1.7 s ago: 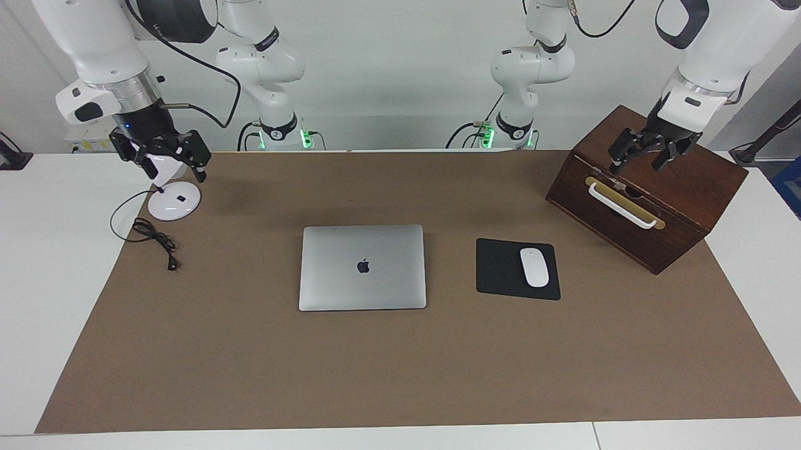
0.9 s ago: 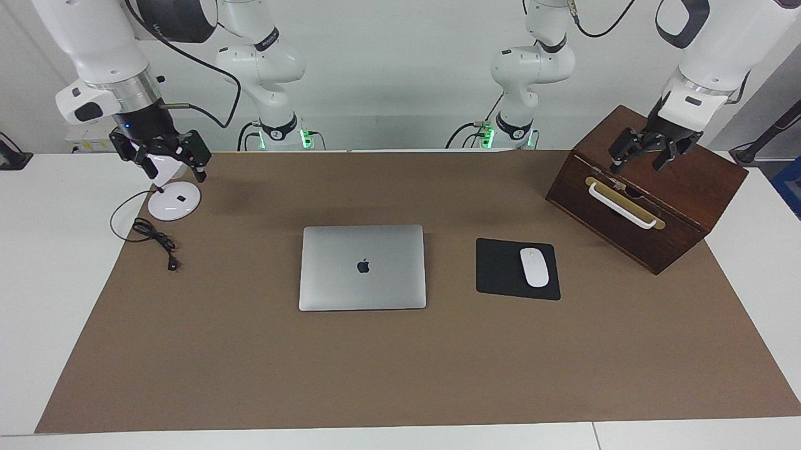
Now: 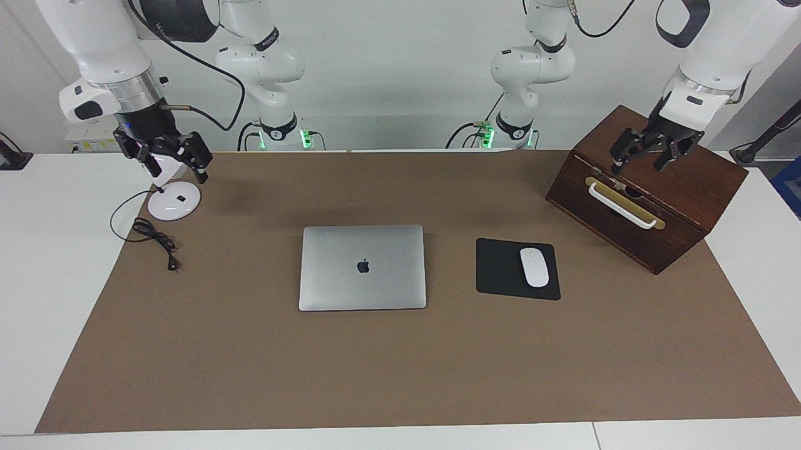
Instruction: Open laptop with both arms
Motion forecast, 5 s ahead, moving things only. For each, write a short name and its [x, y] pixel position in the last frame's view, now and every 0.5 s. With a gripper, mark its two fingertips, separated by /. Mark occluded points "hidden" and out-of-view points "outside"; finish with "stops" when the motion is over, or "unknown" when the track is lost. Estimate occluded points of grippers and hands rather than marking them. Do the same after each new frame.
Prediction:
robot's left gripper: [618, 171]/[657, 167] [618, 171]/[656, 167] [621, 174]/[648, 171] [629, 180]/[630, 180] [585, 197]/[585, 197] [544, 204]/[544, 204] [500, 213]/[500, 213] [464, 225]/[465, 225] [444, 226]/[444, 226] [427, 227]/[427, 227] [423, 231]/[423, 231]
robot's right gripper: [163, 176]/[200, 181] [183, 184]/[196, 190] [174, 207]/[174, 207] [202, 224]/[202, 224] [238, 217]/[237, 217] [276, 197]/[276, 197] [303, 176]/[303, 176] [335, 165]/[335, 165] [345, 164]/[345, 164] [349, 163]/[346, 164] [365, 157]/[353, 162]

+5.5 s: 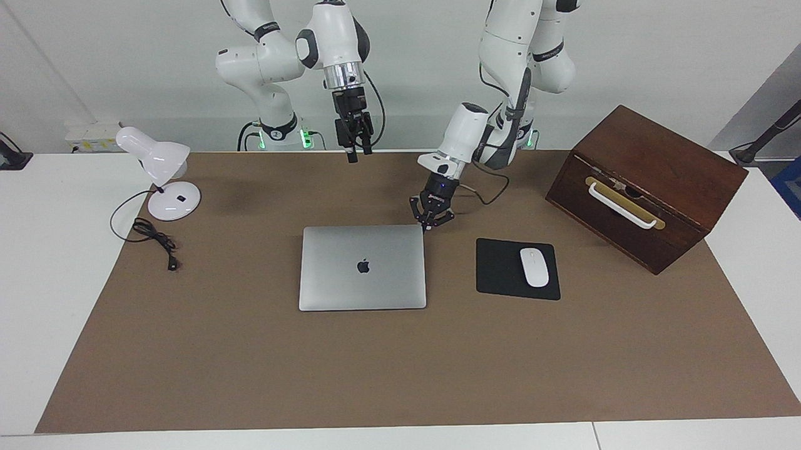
robot's right gripper: [369, 156]/[356, 163] [366, 164]/[352, 171] [355, 184]/[338, 191] [350, 195]/[332, 202] [346, 201]/[328, 209] [348, 202]/[333, 210] [345, 208]/[330, 217] [340, 212]/[325, 222] [337, 215]/[321, 226] [334, 217]/[320, 229] [329, 224]/[315, 236]

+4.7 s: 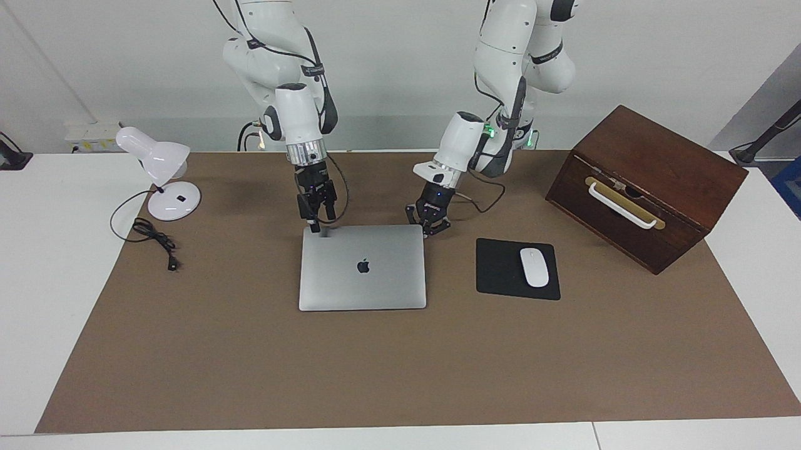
robot's right gripper: [332, 220]/[317, 232] [327, 225]/[313, 237] [326, 225]/[313, 237] [322, 226]/[311, 238] [315, 229]/[304, 240] [306, 235]/[293, 246] [300, 238]/[289, 249] [302, 240]/[291, 251] [303, 243]/[291, 255] [301, 250]/[287, 262] [291, 258]/[274, 272]

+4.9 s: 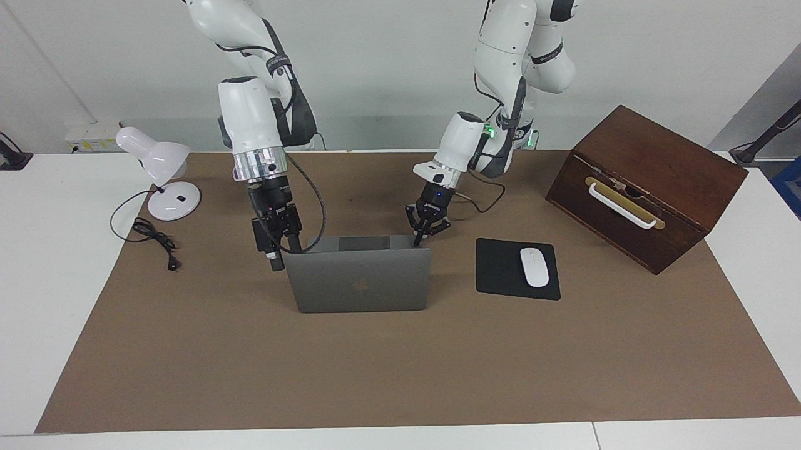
robot's left gripper: [415, 245]/[416, 245] [415, 245]/[416, 245] [415, 245]/[416, 245] [415, 245]/[416, 245] [415, 245]/[416, 245] [415, 246]/[416, 246] [415, 247]/[415, 247] [428, 234]/[429, 234] [453, 217]/[462, 218] [506, 192]/[541, 196] [577, 182]/[615, 184]
robot's right gripper: [296, 256]/[279, 269] [283, 266]/[264, 280] [282, 271]/[262, 286] [270, 283]/[248, 301] [263, 289]/[241, 307] [205, 293]/[184, 314] [117, 282]/[107, 308] [14, 261]/[32, 287] outside outside/[2, 184] [35, 159]/[81, 168]

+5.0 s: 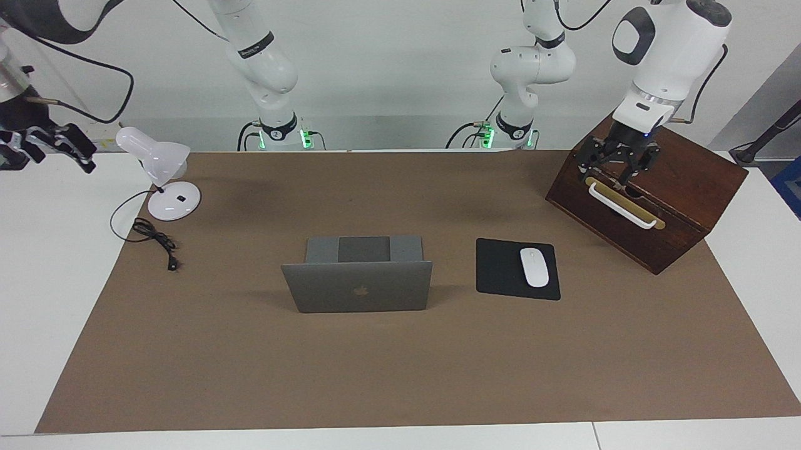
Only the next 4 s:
robot's left gripper: [581, 180]/[618, 183] [612, 168]/[650, 169] [627, 161]/[665, 160] [625, 177]/[663, 177] [612, 180]/[651, 180] [613, 180]/[652, 179] [616, 180]/[656, 179] stops
robot's right gripper: [41, 159]/[87, 168] [122, 152]/[165, 163] [161, 148]/[204, 160] [176, 148]/[220, 158] [193, 151]/[238, 157] [192, 151]/[238, 155] [171, 161]/[218, 164] [165, 163]/[211, 165] [163, 162]/[209, 164]

